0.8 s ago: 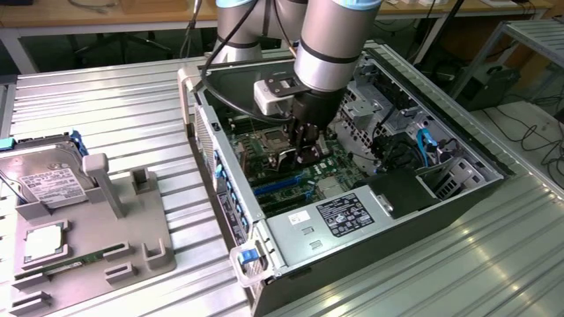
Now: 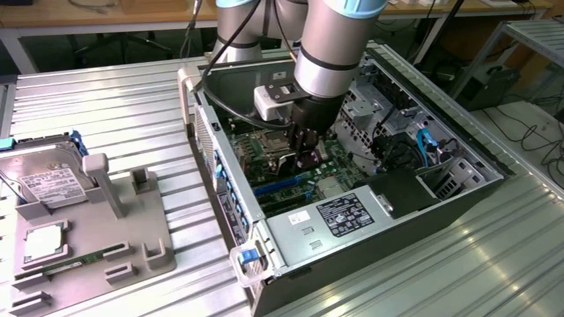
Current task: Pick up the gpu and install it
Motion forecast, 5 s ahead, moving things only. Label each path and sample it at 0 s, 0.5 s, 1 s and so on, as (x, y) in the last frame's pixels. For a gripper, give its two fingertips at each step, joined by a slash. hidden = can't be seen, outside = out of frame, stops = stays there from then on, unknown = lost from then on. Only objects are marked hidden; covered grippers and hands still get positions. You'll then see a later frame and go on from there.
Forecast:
graphics card: (286, 159) (285, 163) (284, 165) (281, 167) stops
gripper: (293, 161)/(297, 169) (291, 164)/(295, 171) (289, 166)/(293, 173) (286, 167)/(290, 175) (285, 169)/(289, 177) stops

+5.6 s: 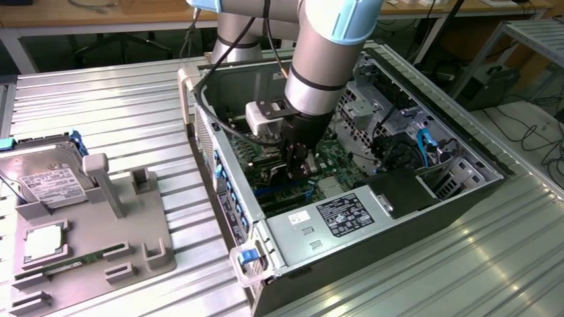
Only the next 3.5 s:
gripper: (282, 173)/(286, 180) (282, 173)/(286, 181) (282, 173)/(286, 181) (282, 175)/(286, 183) (282, 176)/(286, 183) (281, 175)/(286, 185) (284, 164)/(290, 175) (286, 157)/(292, 168)

